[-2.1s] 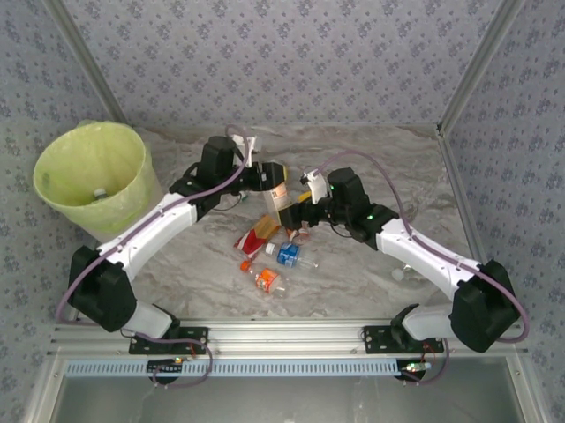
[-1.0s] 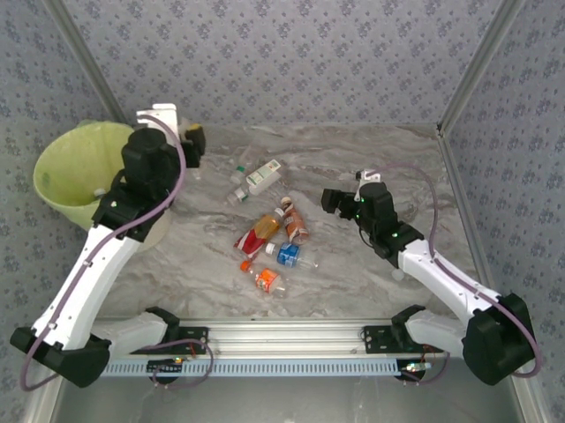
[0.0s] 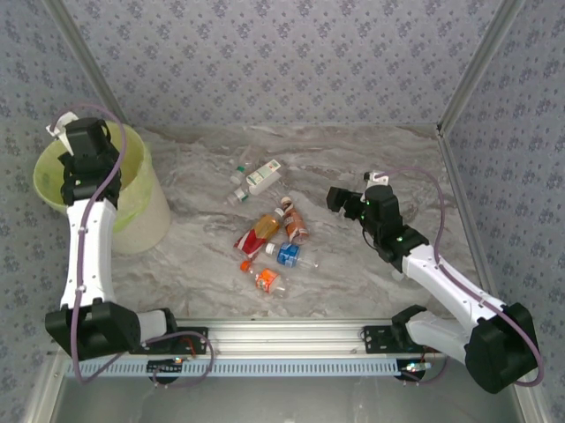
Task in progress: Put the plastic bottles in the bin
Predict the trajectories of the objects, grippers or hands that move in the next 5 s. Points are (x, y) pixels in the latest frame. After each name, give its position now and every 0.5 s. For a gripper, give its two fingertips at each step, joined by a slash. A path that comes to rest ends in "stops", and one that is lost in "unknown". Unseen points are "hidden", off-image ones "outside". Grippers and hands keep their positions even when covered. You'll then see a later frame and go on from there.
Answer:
clear bottle with white cap and green band: (244, 165) (244, 165) (244, 165) (244, 165) (244, 165) (244, 164) (246, 159) (245, 150) (243, 138) (196, 119) (128, 118)
square clear bottle with green cap: (256, 182) (256, 182) (256, 182) (256, 182) (256, 182) (257, 183) (263, 191) (266, 196) (267, 197) stops
robot's left gripper: (74, 155)/(94, 142) (88, 178)/(114, 157) (111, 158)/(143, 138) (187, 130)/(223, 128) (226, 156)/(256, 158) (225, 160)/(245, 160) (232, 175)/(247, 175) (235, 178)/(246, 179) (233, 163)/(244, 163) (206, 141)/(219, 140) (139, 142)/(154, 136)
robot's right gripper: (334, 189)/(364, 195) (335, 190)/(364, 195) (334, 191)/(364, 196) (333, 192)/(363, 197) (339, 193)/(369, 200) (343, 195)/(374, 202) (347, 196)/(377, 204) (349, 197)/(380, 205) (344, 196)/(375, 202) (330, 192)/(361, 195) (326, 192)/(357, 195)

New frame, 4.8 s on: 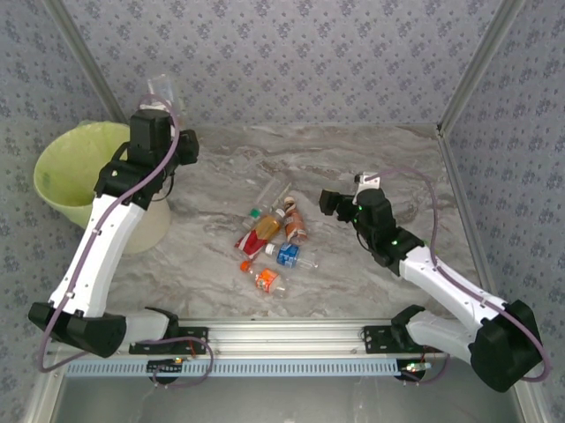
clear bottle with white cap and green band: (169, 107) (66, 135) (57, 166) hidden hidden hidden (109, 188) stops
square clear bottle with green cap: (269, 199) (269, 199) (269, 199) (269, 199) (269, 199) (269, 199) (269, 199) (269, 196) (266, 190) (253, 174) (229, 141)
brown coffee bottle: (294, 221) (294, 221) (294, 221) (294, 221) (294, 221) (294, 221) (294, 221) (298, 222) (310, 219) (318, 217) (319, 216)
robot's left gripper: (174, 140)/(188, 137) (78, 164)/(90, 152) (79, 189)/(91, 170) (88, 185)/(111, 154) (161, 155)/(193, 140) (217, 173)/(248, 176) (232, 201)/(257, 206) (240, 213)/(258, 217) (245, 216)/(256, 218) (243, 205)/(253, 207) (231, 184)/(242, 185)
robot's right gripper: (327, 191)/(358, 194) (326, 192)/(357, 194) (325, 191)/(356, 193) (325, 190)/(356, 193) (323, 190)/(354, 192) (324, 202)/(354, 203) (322, 205)/(351, 204) stops

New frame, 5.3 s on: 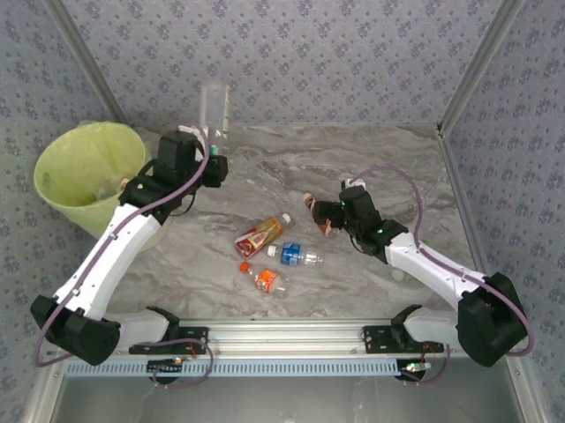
square clear bottle with green cap: (215, 122) (126, 98) (57, 119) hidden hidden hidden hidden hidden hidden hidden (113, 182)
brown coffee bottle: (320, 216) (314, 218) (305, 220) (302, 221) (305, 221) (308, 221) (308, 221) (306, 221) (307, 217) (307, 205) (305, 189)
robot's left gripper: (209, 162)/(222, 162) (140, 142)/(156, 138) (84, 168)/(96, 157) (95, 184)/(110, 166) (107, 177)/(132, 148) (128, 168)/(153, 146) (134, 175)/(161, 157) (134, 174)/(160, 156) (135, 174)/(160, 156) (159, 175)/(184, 160) (204, 173)/(227, 165)
robot's right gripper: (321, 206)/(351, 208) (323, 203)/(353, 207) (322, 200)/(352, 205) (321, 200)/(352, 204) (322, 202)/(353, 204) (316, 209)/(346, 211) (297, 219)/(325, 219) (300, 231)/(326, 229) (309, 240)/(327, 237) (312, 221)/(330, 219) (302, 216)/(318, 211)

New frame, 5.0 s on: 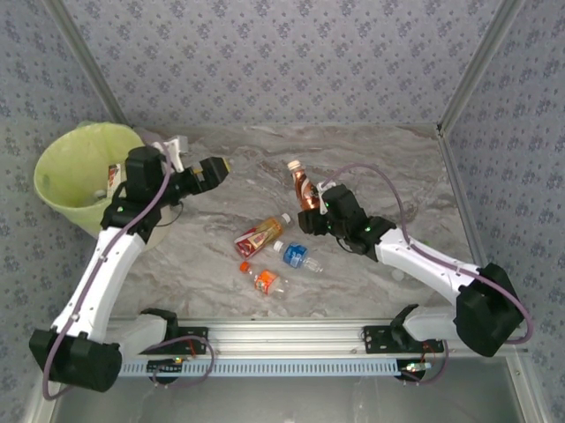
brown coffee bottle: (305, 189) (289, 189) (281, 192) (277, 194) (269, 192) (243, 179) (202, 155) (133, 136) (113, 152) hidden hidden
robot's left gripper: (203, 173)/(226, 165) (244, 170)/(264, 165) (268, 163)/(282, 161) (270, 164)/(278, 163) (262, 161)/(270, 160) (237, 153)/(246, 152) (188, 124)/(199, 124) (103, 105)/(118, 101) (65, 122)/(77, 114) (86, 161)/(109, 141) (95, 157)/(123, 133)
robot's right gripper: (303, 216)/(319, 211) (285, 215)/(299, 208) (275, 218)/(289, 210) (273, 218)/(287, 211) (278, 219)/(304, 204) (307, 208)/(338, 201) (312, 205)/(344, 202) (304, 204)/(335, 201) (302, 204)/(333, 201) (297, 209)/(327, 203) (297, 221)/(325, 210)

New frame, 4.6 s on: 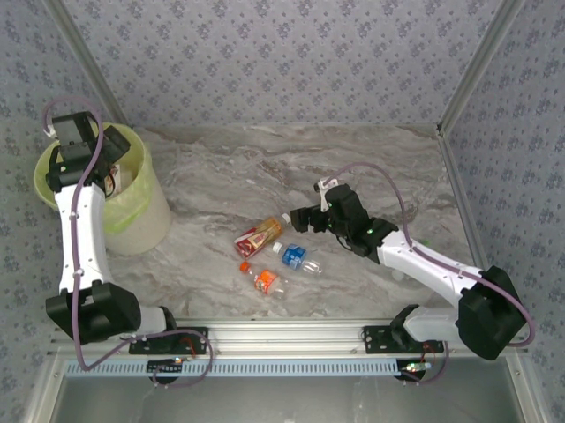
clear bottle with blue label: (298, 258) (298, 258) (298, 258) (298, 258) (298, 258) (297, 257) (298, 250) (305, 233) (293, 208) (278, 195) (270, 191)
robot's left gripper: (88, 163)/(113, 140) (101, 152)/(130, 129) (144, 143)/(173, 127) (147, 146)/(175, 130) (144, 149)/(173, 133) (145, 151)/(174, 136) (146, 152)/(174, 137) (167, 153)/(192, 139) (222, 157)/(245, 149) (258, 167)/(276, 163) (266, 165)/(271, 164)
robot's right gripper: (296, 212)/(325, 204) (297, 223)/(325, 211) (302, 250)/(328, 237) (300, 263)/(324, 248) (304, 279)/(327, 263) (305, 277)/(327, 262) (307, 275)/(324, 264) (310, 256)/(328, 247) (292, 230)/(310, 223) (271, 216)/(287, 207) (265, 215)/(281, 206)

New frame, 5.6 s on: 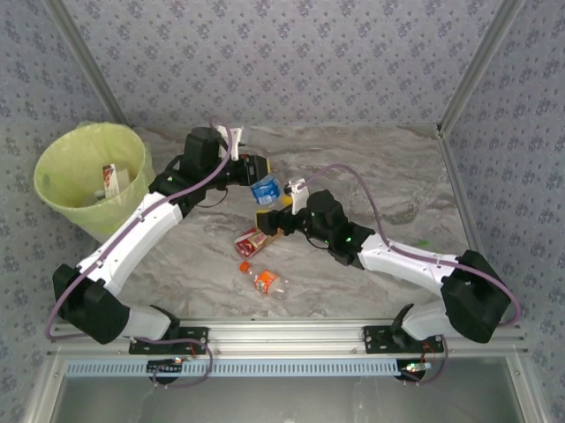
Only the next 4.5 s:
clear bottle with blue label: (266, 191) (245, 175) (221, 153) (162, 129) hidden hidden hidden hidden hidden (102, 189)
robot's left gripper: (261, 165)/(268, 165) (246, 157)/(253, 157) (204, 124)/(213, 123) (138, 99)/(150, 97) (71, 116)/(83, 110) (65, 148)/(76, 143) (51, 171)/(86, 150) (75, 158)/(111, 134) (148, 143)/(181, 131) (197, 155)/(226, 153)
robot's right gripper: (257, 212)/(280, 200) (264, 219)/(290, 206) (296, 204)/(326, 203) (302, 204)/(333, 205) (303, 204)/(335, 206) (302, 207)/(333, 208) (302, 207)/(333, 208) (302, 207)/(333, 208) (299, 210)/(330, 207) (291, 225)/(320, 212)

